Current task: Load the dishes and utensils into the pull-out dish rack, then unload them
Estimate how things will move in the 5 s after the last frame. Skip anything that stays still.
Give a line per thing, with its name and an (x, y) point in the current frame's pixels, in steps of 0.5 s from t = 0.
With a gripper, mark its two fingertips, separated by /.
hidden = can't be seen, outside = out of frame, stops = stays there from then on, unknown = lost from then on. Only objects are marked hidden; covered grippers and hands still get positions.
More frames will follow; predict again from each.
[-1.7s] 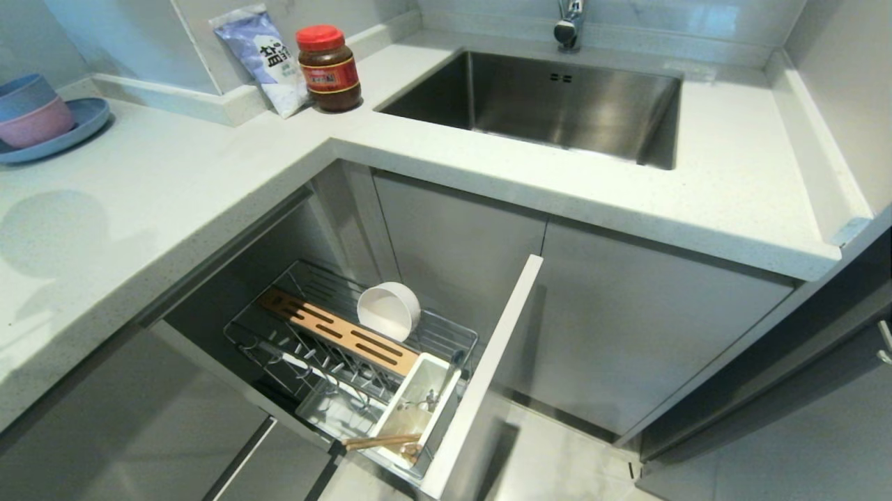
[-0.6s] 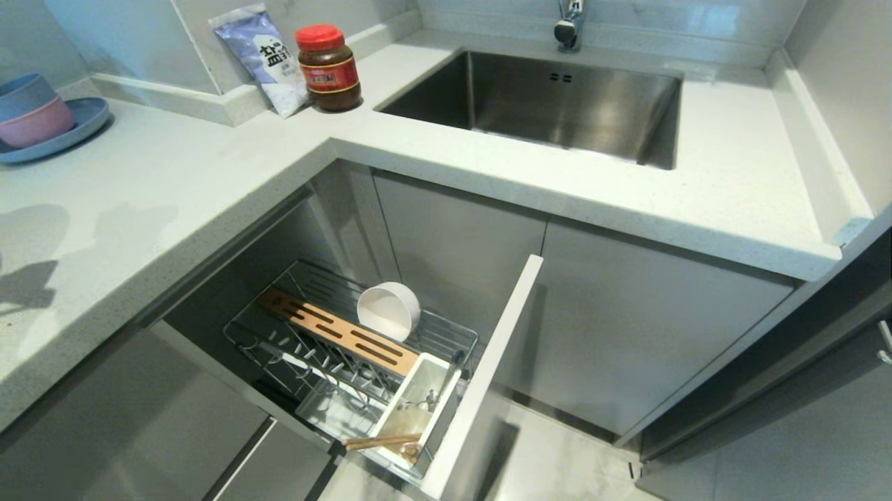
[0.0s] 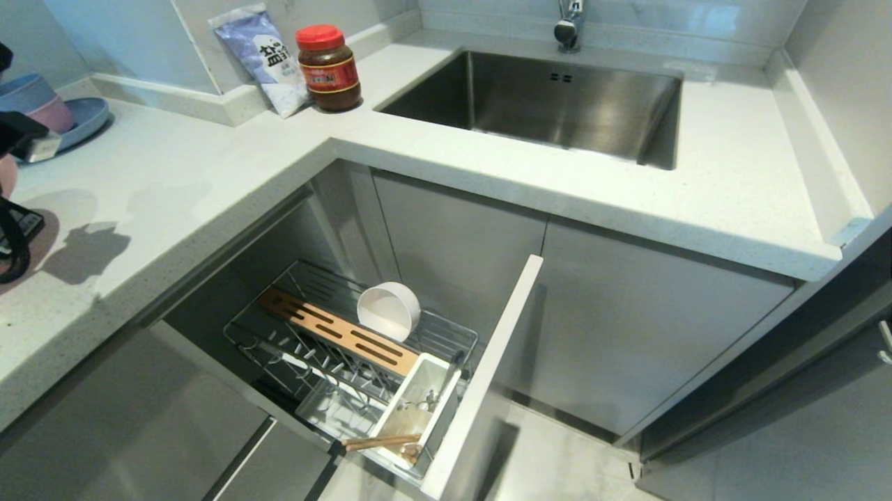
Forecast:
pink plate: (0, 178) (3, 198) (5, 212) (7, 227) (10, 241) stops
robot's left gripper: outside outside/(3, 253) outside/(24, 262) outside/(68, 261) (54, 230)/(155, 243) (99, 172)/(136, 149) (227, 169)/(228, 168) (330, 260)/(331, 259) (354, 306)/(373, 291) (360, 323)/(399, 290) (367, 321)/(408, 283)

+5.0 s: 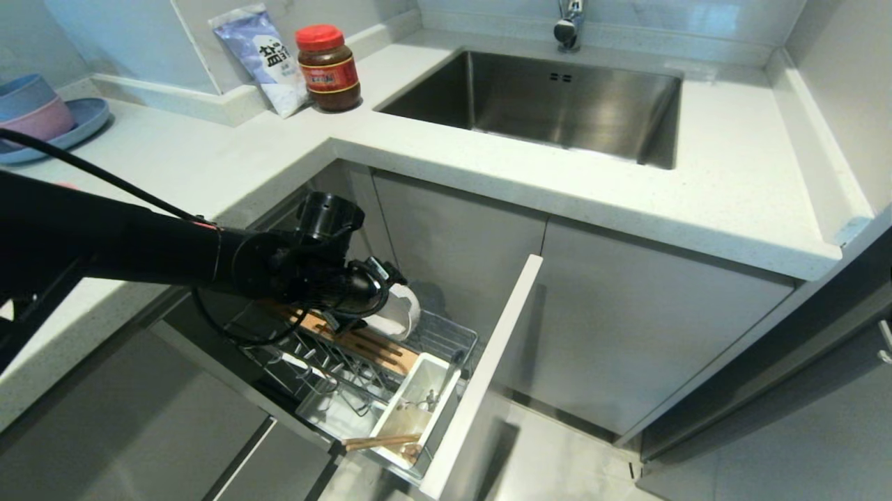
white bowl: (389, 312) (389, 312) (389, 312) (389, 312) (388, 312) (383, 308) (377, 282) (232, 193) (66, 97) hidden hidden
robot's left gripper: (367, 321)/(408, 283) (377, 318)/(418, 279) (379, 317)/(420, 278) (394, 305)/(414, 288) (407, 298)/(409, 297) (407, 288)/(408, 287) (400, 257)/(401, 257) (340, 169)/(340, 167) (53, 13)/(53, 11) outside outside

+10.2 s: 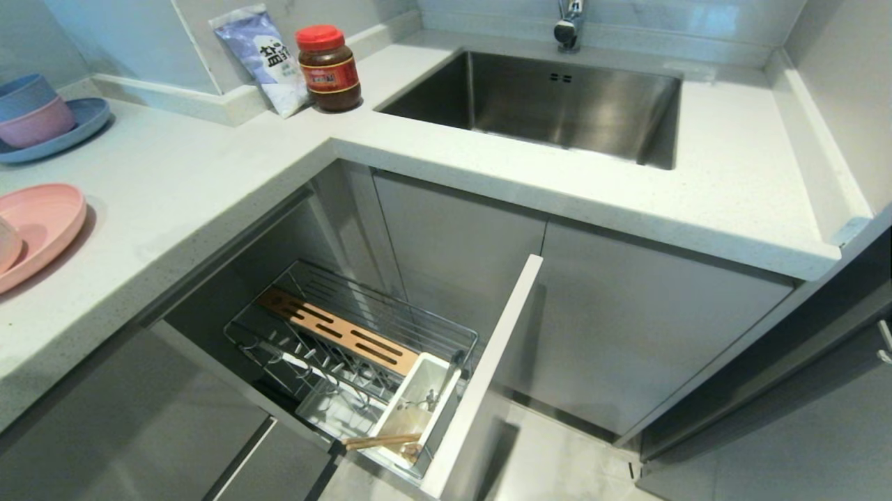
robot's left gripper: outside (192, 194)/(193, 193) (258, 362)/(259, 362) (309, 402)/(310, 403) (337, 413)/(338, 414) (350, 434)/(350, 435) (357, 411)/(378, 453) (375, 394)/(406, 452) (376, 390)/(411, 449) (382, 380)/(419, 436) (384, 379)/(422, 435)

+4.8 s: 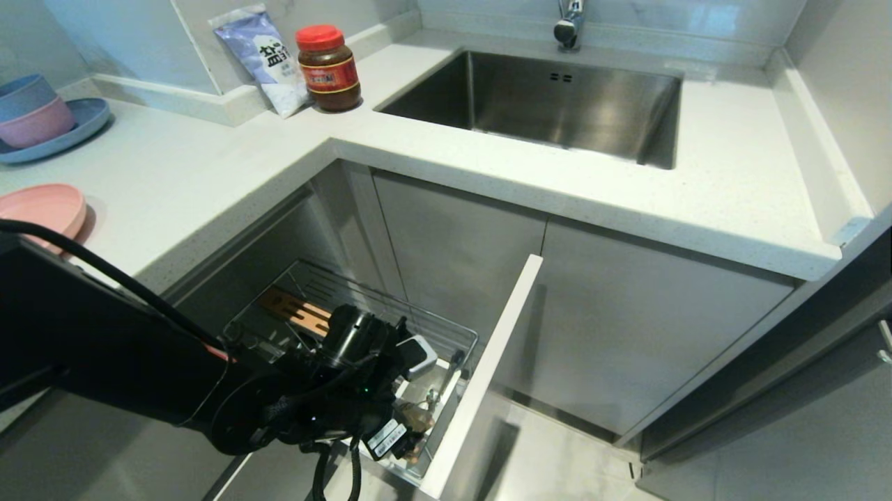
metal fork: (415, 404) (415, 405) (415, 405) (414, 402) (411, 392) (407, 381) (398, 369) (384, 348) (345, 308) (218, 215) (131, 209)
robot's left gripper: (383, 381)/(420, 437) (391, 387)/(417, 424) (405, 405)/(405, 406) (403, 404)/(404, 405) (396, 395)/(396, 396) (389, 379)/(390, 380) (380, 371)/(381, 372) (365, 358)/(366, 359) (330, 324)/(331, 325) (191, 242)/(193, 243) outside

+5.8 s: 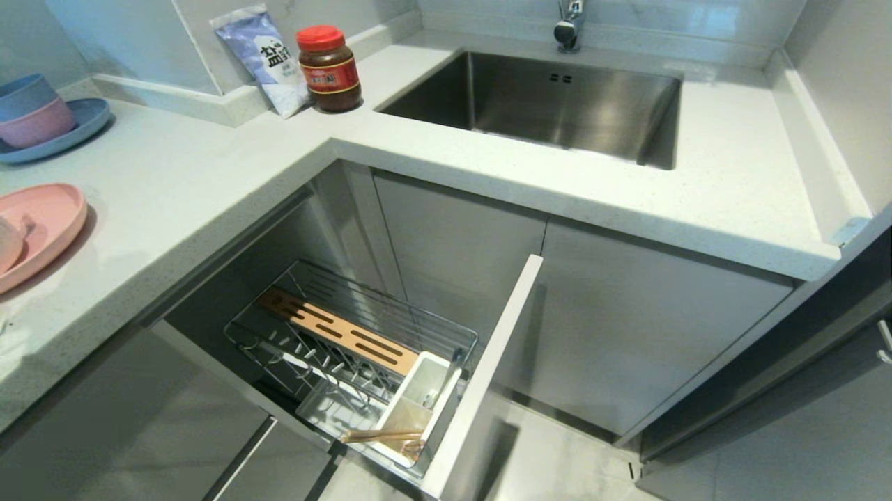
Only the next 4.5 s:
metal fork: (7, 234) hidden (3, 164) (3, 187) (3, 200) (19, 200) (39, 199) stops
robot's left gripper: outside outside outside outside outside outside/(3, 222) outside/(20, 195) outside/(11, 82) outside (218, 144)/(220, 143)

